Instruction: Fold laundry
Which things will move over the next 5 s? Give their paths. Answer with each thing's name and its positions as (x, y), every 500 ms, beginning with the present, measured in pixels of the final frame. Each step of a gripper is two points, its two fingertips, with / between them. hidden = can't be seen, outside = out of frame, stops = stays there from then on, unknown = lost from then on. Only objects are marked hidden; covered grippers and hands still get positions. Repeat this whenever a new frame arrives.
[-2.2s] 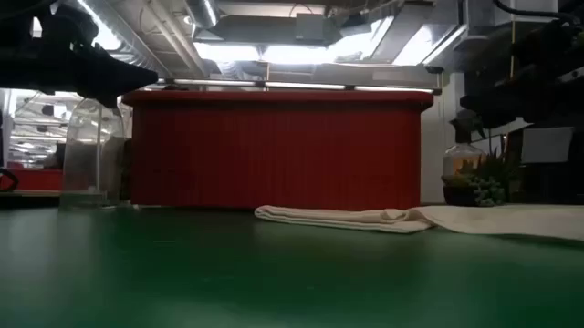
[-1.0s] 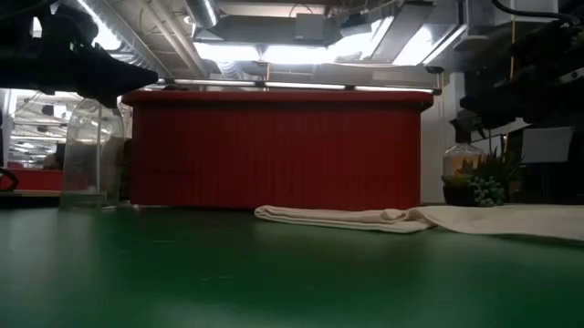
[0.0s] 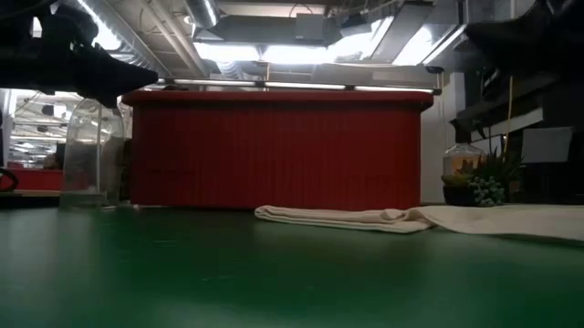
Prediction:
khaki shorts: hidden hidden hidden hidden hidden hidden hidden hidden hidden (327, 114) (322, 88)
left gripper: (158, 76)/(156, 79) (158, 72)/(156, 77) (158, 69)/(157, 75) (158, 67)/(157, 73) (158, 67)/(157, 73) (158, 67)/(157, 73) (158, 67)/(157, 73) (158, 67)/(157, 73) (158, 67)/(157, 73) (153, 41)/(153, 47) outside
right gripper: (465, 29)/(467, 33) (459, 24)/(461, 28) (452, 19)/(455, 23) (438, 22)/(441, 26) (392, 55)/(397, 57) (346, 88)/(352, 89) (356, 132)/(377, 136) (355, 152)/(375, 155) (353, 155)/(362, 157) (338, 75)/(343, 77) outside

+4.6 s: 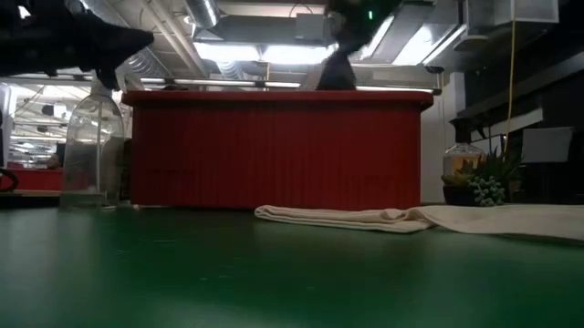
khaki shorts: (327, 114) (321, 82) (315, 53) (312, 37) (310, 31) (311, 30) (316, 30) (313, 27) (319, 20) (328, 18) (352, 37)
left gripper: (152, 35)/(152, 40) outside outside outside outside (242, 9)/(230, 13) (249, 28)/(236, 35) (244, 15)/(237, 20) outside outside outside

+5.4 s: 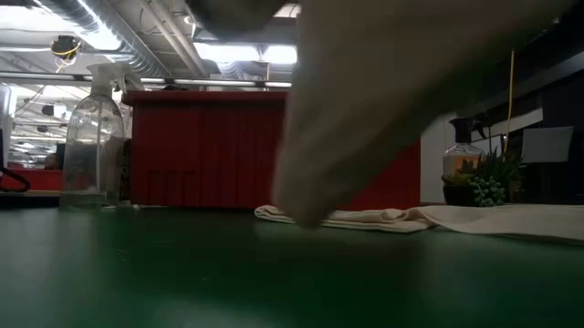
khaki shorts: (379, 59) (290, 105) (211, 163) (309, 160) (301, 164) (301, 164) (300, 166) stops
left gripper: outside outside outside (126, 12)/(109, 21) (146, 32)/(133, 38) (148, 29)/(135, 34) (149, 27)/(136, 33) stops

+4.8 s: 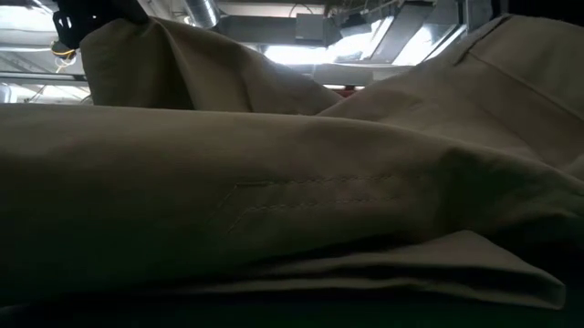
khaki shorts: (299, 169) (292, 164) (292, 164) (292, 164) (291, 166) (289, 176) (287, 190) (287, 193) (287, 193) (287, 193) (288, 182)
left gripper: (149, 24)/(137, 30) outside outside outside outside outside (157, 105)/(134, 106) (163, 128)/(132, 128) (161, 150)/(125, 150) (135, 155)/(108, 155) outside
right gripper: outside outside outside outside outside outside (465, 88)/(472, 90) (467, 93)/(474, 95) (466, 99)/(483, 101) (457, 84)/(470, 86) (453, 69)/(463, 71)

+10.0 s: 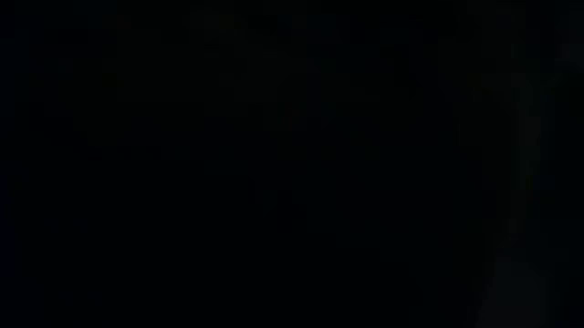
khaki shorts: (292, 164) (292, 164) (292, 164) (292, 164) (292, 164) (292, 164) (292, 164) (292, 164) (292, 164) (292, 164) (290, 199)

